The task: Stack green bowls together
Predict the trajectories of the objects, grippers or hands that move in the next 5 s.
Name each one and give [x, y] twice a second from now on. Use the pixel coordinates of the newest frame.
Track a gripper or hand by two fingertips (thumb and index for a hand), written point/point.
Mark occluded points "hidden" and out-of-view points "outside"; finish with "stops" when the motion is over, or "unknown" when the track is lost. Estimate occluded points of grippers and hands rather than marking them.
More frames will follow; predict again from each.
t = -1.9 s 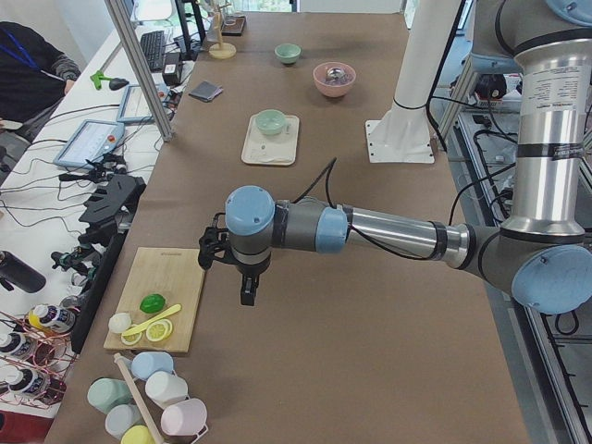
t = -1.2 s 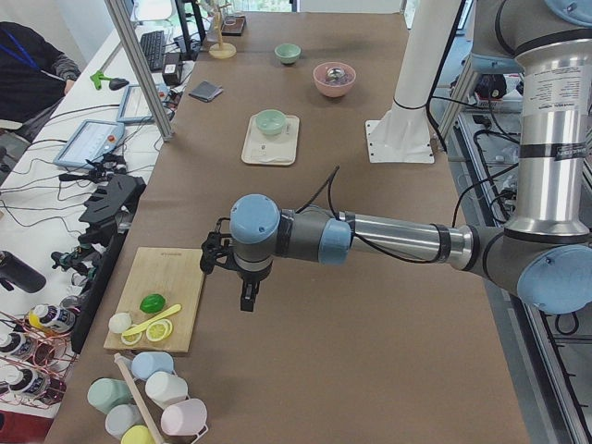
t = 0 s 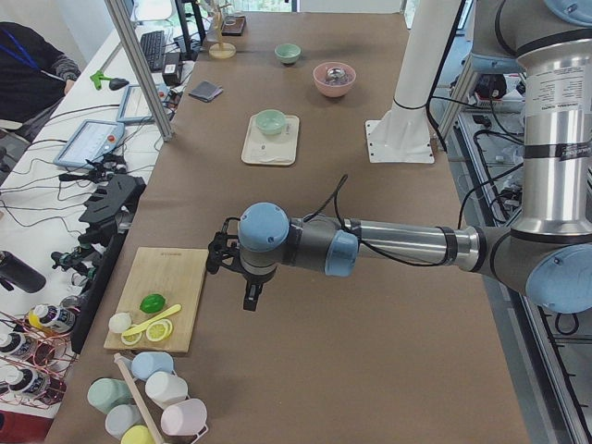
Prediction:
light green bowl: hidden [257, 230] [257, 230] [257, 230] [257, 230] [257, 229] [258, 229] [258, 228] [259, 197] [259, 163] [260, 133]
green-handled tool: [98, 79] [98, 79] [94, 78] [90, 78] [85, 78] [85, 77] [85, 77] [84, 77] [82, 75] [79, 73] [77, 71]
hand on the right: [66, 91]/[67, 95] [59, 89]/[64, 94] [67, 83]/[74, 87] [78, 76]/[84, 78] [88, 69]/[95, 69] [88, 69]/[95, 69] [88, 69]/[94, 70] [87, 69]/[94, 71] [85, 68]/[92, 70] stops
robot's left gripper: [251, 297]/[260, 264] [239, 264]/[247, 233] [240, 250]/[244, 223] [243, 246]/[247, 223] [241, 252]/[247, 230] [247, 248]/[252, 231] [251, 248]/[256, 232] [254, 239]/[255, 238] [256, 226]/[256, 225] [254, 182]/[254, 181] [267, 137]/[267, 137]
robot's right gripper: [285, 2]/outside [281, 9]/[279, 1] [279, 14]/[279, 6] stops

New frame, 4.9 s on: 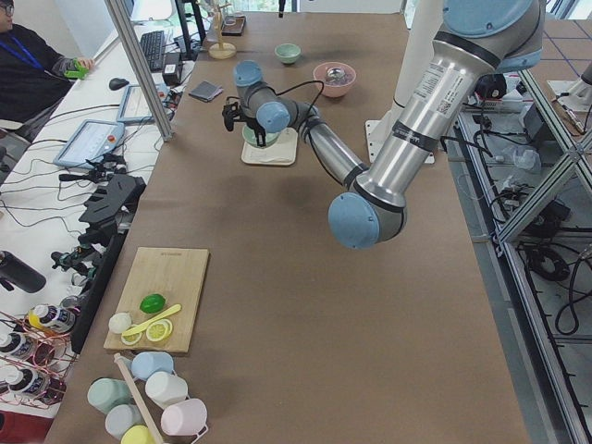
light green bowl: [260, 135] [262, 124] [264, 113] [265, 106] [265, 111] [265, 114] [266, 115] [268, 116] stops
hand on the right: [80, 67]/[90, 68] [82, 65]/[91, 67] [84, 64]/[93, 66] [85, 63]/[94, 65] [85, 62]/[95, 65] [85, 62]/[95, 65] [86, 62]/[96, 65] [86, 63]/[96, 65] [84, 61]/[94, 61] [82, 59]/[90, 55] [79, 57]/[86, 50]
robot's left gripper: [265, 142]/[264, 142] [277, 119]/[276, 118] [274, 111]/[274, 110] [270, 116]/[270, 115] [270, 120]/[270, 119] [270, 124]/[269, 124] [271, 125]/[271, 124] [272, 125]/[272, 124] stops

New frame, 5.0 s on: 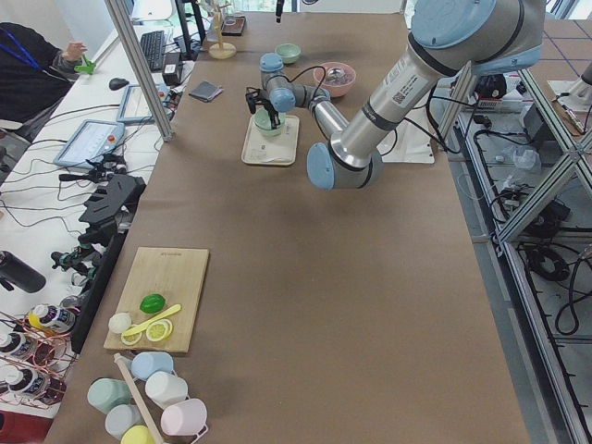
green-handled tool: [86, 67] [86, 67] [86, 68] [85, 68] [85, 67] [87, 67] [89, 67] [89, 67] [93, 67] [97, 68] [101, 69]
hand on the right: [79, 56]/[86, 49] [76, 58]/[88, 60] [76, 61]/[89, 63] [76, 64]/[91, 65] [77, 67]/[92, 67] [78, 67]/[89, 69] [79, 68]/[87, 71] [79, 68]/[88, 72] [85, 70]/[92, 73] [92, 72]/[100, 75] [96, 76]/[103, 78]
robot's left gripper: [274, 129]/[274, 128] [274, 128]/[273, 128] [274, 129]/[273, 128] [274, 129]/[273, 128] [274, 129]/[273, 128] [274, 130]/[272, 124] [271, 126]/[266, 111] [263, 139]/[258, 120] [252, 168]/[252, 147] [242, 204]/[248, 181] [242, 218]/[249, 195]
robot's right gripper: [278, 21]/[280, 12] [278, 21]/[280, 12] [278, 21]/[280, 12] [278, 21]/[280, 12] [278, 21]/[280, 12] [277, 21]/[280, 12] [277, 21]/[280, 12] [278, 24]/[280, 15] [281, 29]/[283, 20] [281, 35]/[283, 26] [282, 41]/[284, 34]

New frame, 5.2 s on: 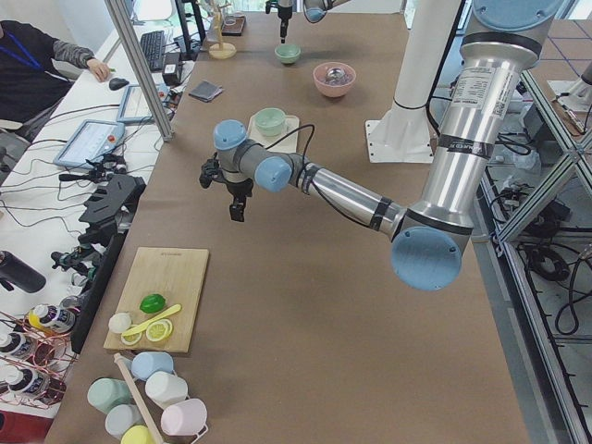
light green bowl: [288, 54] [288, 54] [288, 54] [287, 54] [287, 55] [277, 54] [266, 55] [266, 65] [265, 75] [265, 86] [266, 97]
hand on the right: [97, 77]/[104, 80] [64, 81]/[71, 86] [32, 86]/[38, 92] [27, 86]/[34, 92] [29, 84]/[36, 90] [30, 84]/[36, 90] stops
robot's left gripper: [241, 221]/[249, 198] [238, 231]/[247, 208] [239, 233]/[248, 209] [239, 233]/[248, 209] [240, 232]/[248, 209] [239, 235]/[247, 211] [232, 253]/[242, 227] [235, 295]/[249, 265] [252, 325]/[267, 293] stops
robot's right gripper: [282, 42]/[284, 35] [287, 44]/[288, 39] [289, 46]/[289, 42] [289, 46]/[289, 44] [287, 45]/[287, 45] [277, 46]/[277, 46] [267, 43]/[267, 42] [267, 50]/[267, 49] [267, 61]/[267, 61] [270, 79]/[270, 79] [270, 95]/[270, 94]

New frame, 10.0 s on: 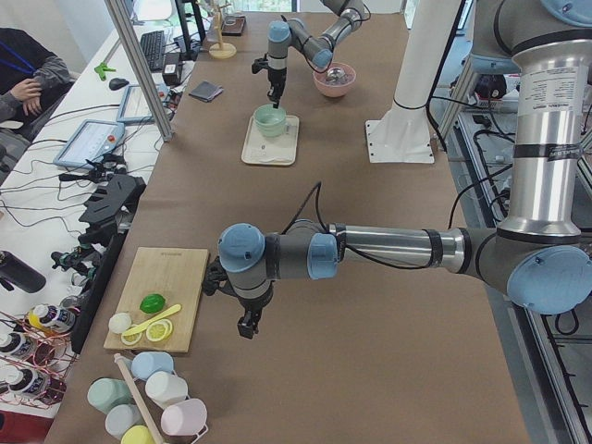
robot's left gripper: [254, 330]/[268, 297] [254, 330]/[268, 297] [254, 330]/[268, 297] [254, 330]/[268, 297] [254, 329]/[268, 297] [254, 328]/[267, 295] [253, 328]/[265, 294] [253, 328]/[264, 294] [257, 344]/[267, 310] [251, 332]/[264, 299] [255, 326]/[269, 293]
robot's right gripper: [274, 107]/[275, 107] [274, 107]/[274, 107] [274, 108]/[275, 107] [272, 109]/[274, 106] [269, 109]/[276, 101] [263, 101]/[269, 92] [254, 66]/[257, 57] [266, 26]/[266, 18] [288, 10]/[288, 2] stops

